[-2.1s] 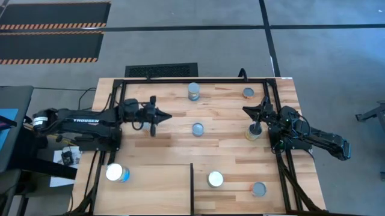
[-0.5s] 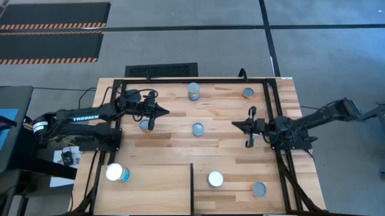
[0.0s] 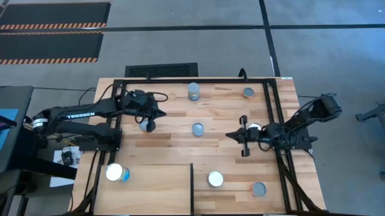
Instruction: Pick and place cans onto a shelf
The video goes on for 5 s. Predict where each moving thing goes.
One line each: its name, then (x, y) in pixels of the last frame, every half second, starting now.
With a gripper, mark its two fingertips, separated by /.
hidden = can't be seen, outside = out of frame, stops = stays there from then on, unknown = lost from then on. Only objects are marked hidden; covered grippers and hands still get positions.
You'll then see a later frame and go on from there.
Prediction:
orange and white labelled can: (146, 126) hidden hidden hidden hidden hidden hidden (140, 169) (141, 172) (141, 175) hidden
robot's left gripper: (166, 115)/(166, 115) (156, 121)/(156, 122) (149, 125)/(151, 130) (149, 124)/(151, 129) (156, 125)/(156, 126) (152, 138)/(152, 138) (139, 160)/(139, 160) (139, 170)/(139, 170) (140, 173)/(140, 173) (140, 177)/(140, 177) (138, 177)/(138, 178)

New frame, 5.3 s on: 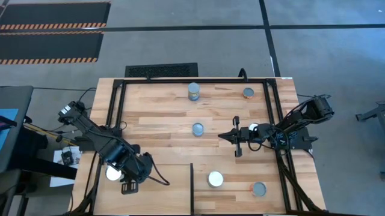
robot's left gripper: (137, 175)/(137, 177) (137, 179)/(137, 179) (137, 179)/(137, 180) (141, 176)/(140, 179) (166, 158)/(165, 159) (162, 170)/(162, 170) (158, 169)/(158, 170) (169, 154)/(169, 155) (174, 132)/(174, 132) (171, 117)/(171, 117) (170, 117)/(170, 117)
robot's right gripper: (218, 136)/(218, 136) (218, 136)/(218, 136) (218, 136)/(218, 136) (218, 136)/(218, 136) (218, 136)/(218, 136) (218, 136)/(218, 135) (218, 136)/(218, 135) (214, 136)/(213, 135) (213, 118)/(213, 118) (232, 104)/(233, 102) (242, 97)/(248, 93)

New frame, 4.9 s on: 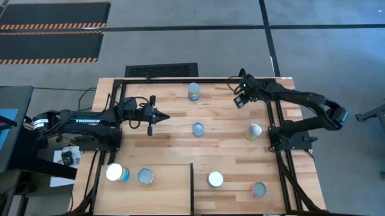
short orange can: hidden hidden hidden hidden hidden (188, 148) (170, 169) (168, 174) (167, 175) hidden hidden
robot's right gripper: (241, 97)/(246, 94) (244, 98)/(249, 95) (244, 98)/(248, 96) (242, 101)/(244, 100) (224, 115)/(224, 115) (187, 154)/(187, 153) (169, 178)/(169, 177) (169, 181)/(168, 179) (168, 182)/(168, 180) (169, 186)/(166, 179) (170, 187)/(169, 185)

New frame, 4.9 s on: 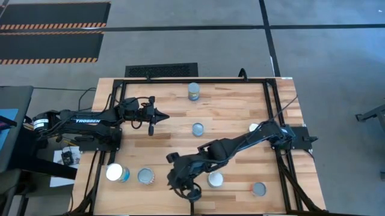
robot's right gripper: (170, 189)/(168, 185) (169, 180)/(169, 180) (160, 184)/(160, 183) (158, 178)/(158, 178) (162, 168)/(162, 168) (175, 164)/(175, 164) (177, 178)/(177, 178) (175, 182)/(175, 182) (171, 181)/(171, 181) (169, 178)/(169, 178) (177, 183)/(177, 183)

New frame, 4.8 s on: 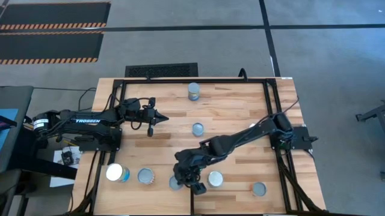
robot's left gripper: (169, 119)/(169, 119) (169, 118)/(169, 118) (169, 118)/(169, 118) (170, 120)/(170, 120) (170, 115)/(170, 115) (168, 109)/(168, 109) (163, 103)/(163, 103) (162, 99)/(162, 99) (162, 98)/(162, 98) stops
robot's right gripper: (178, 184)/(178, 184) (174, 180)/(174, 180) (167, 178)/(167, 178) (182, 160)/(182, 159) (193, 129)/(193, 129) (198, 111)/(198, 111) (206, 98)/(206, 98) (209, 95)/(209, 95) (215, 91)/(215, 91) (215, 91)/(215, 91) (220, 90)/(220, 90)

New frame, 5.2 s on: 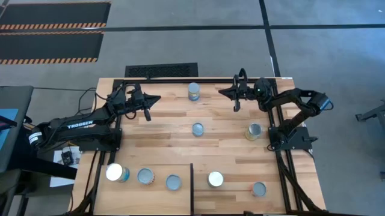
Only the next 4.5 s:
tall blue and yellow can: (193, 92) (193, 92) (193, 92) (193, 92) (193, 92) (193, 92) (193, 91) (193, 91) (196, 95) (201, 102)
robot's left gripper: (161, 96)/(161, 96) (162, 99)/(162, 99) (162, 100)/(162, 100) (168, 100)/(168, 100) (166, 102)/(166, 102) (165, 105)/(165, 105) stops
robot's right gripper: (219, 91)/(219, 91) (216, 97)/(216, 97) (214, 101)/(214, 101) (208, 98)/(208, 97) (200, 100)/(200, 100) (196, 99)/(196, 99) (197, 96)/(196, 91) (195, 94)/(194, 90) (196, 95)/(196, 94) (200, 103)/(200, 103)

